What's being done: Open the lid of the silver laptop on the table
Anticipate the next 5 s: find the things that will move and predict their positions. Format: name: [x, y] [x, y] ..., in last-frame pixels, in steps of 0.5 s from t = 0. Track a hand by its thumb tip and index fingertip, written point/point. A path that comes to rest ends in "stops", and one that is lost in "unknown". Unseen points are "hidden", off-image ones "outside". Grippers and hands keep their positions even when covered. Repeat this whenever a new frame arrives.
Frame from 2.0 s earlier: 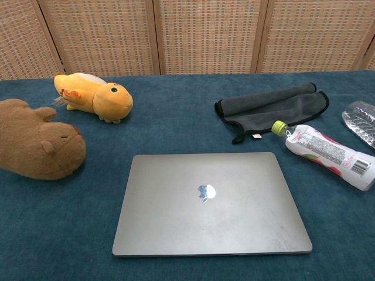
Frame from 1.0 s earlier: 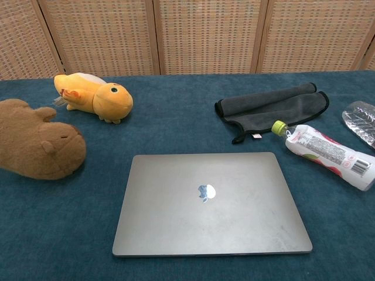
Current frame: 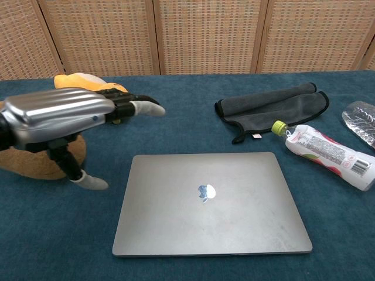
silver laptop: [209, 204] [209, 204] [209, 204] [209, 204] [210, 203] [212, 198] [213, 191] [214, 184] [212, 180] stops
left robot hand: [108, 186]/[165, 112] [165, 231]/[229, 159] [204, 256]/[267, 189] [218, 260]/[278, 196] [222, 258]/[278, 196] [232, 243]/[280, 191] [234, 218]/[282, 172] [235, 187]/[283, 141] [231, 175]/[278, 128] [232, 171]/[279, 123] [233, 169]/[279, 121]
right robot hand: outside outside outside outside outside outside outside outside [374, 230]/[355, 197] [362, 240]/[314, 204] [338, 248]/[290, 205]

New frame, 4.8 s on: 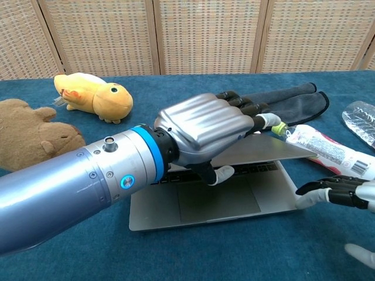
silver laptop: [213, 180] [213, 179] [213, 178] [213, 176] [212, 171] [208, 154] [204, 139] [202, 134] stops
left robot hand: [233, 170]/[280, 122] [232, 167]/[278, 121] [233, 169]/[277, 122] [231, 163]/[274, 116] [226, 143]/[266, 95] [208, 105]/[245, 58] [186, 76]/[217, 30] [156, 66]/[182, 26] [151, 65]/[177, 21] [139, 64]/[166, 14] [55, 72]/[82, 10]
right robot hand: [346, 247]/[296, 205] [327, 249]/[280, 205] [306, 253]/[260, 212] [304, 262]/[258, 220] [303, 265]/[257, 224] [303, 266]/[256, 224] [303, 266]/[257, 224] [303, 266]/[257, 224] [301, 259]/[255, 217] [301, 242]/[254, 199] [346, 189]/[305, 142]

